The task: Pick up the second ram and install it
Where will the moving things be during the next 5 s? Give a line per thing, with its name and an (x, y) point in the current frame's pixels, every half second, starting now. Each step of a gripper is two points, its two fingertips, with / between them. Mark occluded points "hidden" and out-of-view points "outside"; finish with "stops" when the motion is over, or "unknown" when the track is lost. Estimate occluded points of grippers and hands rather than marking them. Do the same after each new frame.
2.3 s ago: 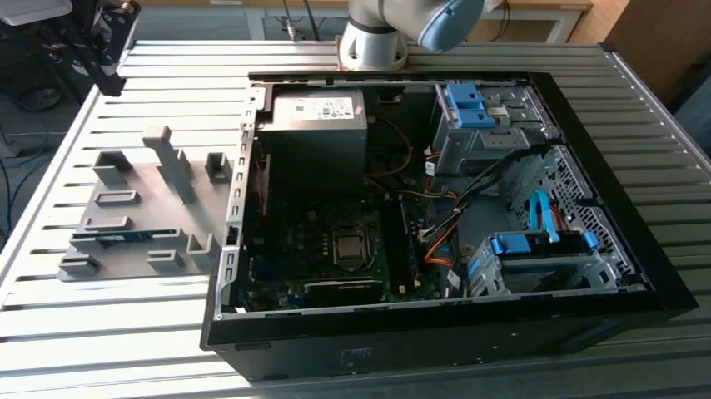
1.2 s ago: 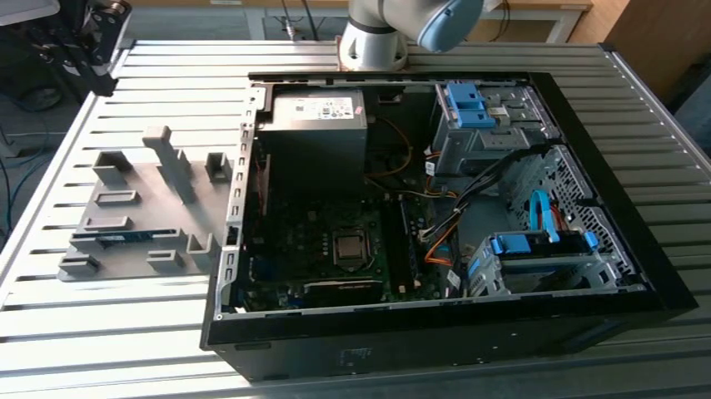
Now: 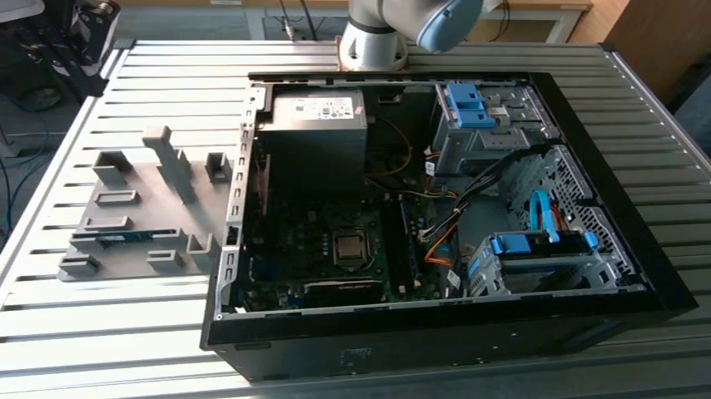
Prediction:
gripper: (100, 92)/(100, 92) (96, 92)/(96, 92) (93, 92)/(92, 92) (89, 92)/(89, 92) (86, 92)/(85, 92) (81, 92)/(81, 92) (77, 92)/(77, 92) (72, 92)/(72, 92) (66, 92)/(66, 92) (60, 92)/(60, 92) (54, 92)/(54, 92)

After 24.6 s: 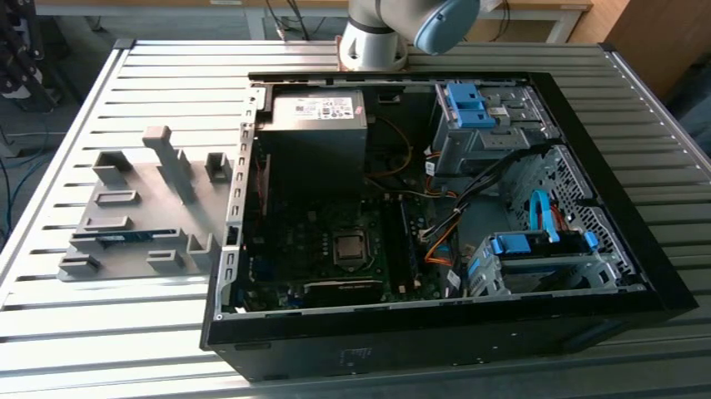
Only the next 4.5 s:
gripper: (47, 109)/(46, 110) (45, 109)/(45, 110) (45, 110)/(45, 110) (45, 110)/(45, 110) (46, 109)/(44, 111) (50, 103)/(40, 117) (52, 100)/(37, 120) (54, 102)/(39, 122) (55, 109)/(41, 129) (57, 114)/(43, 135)

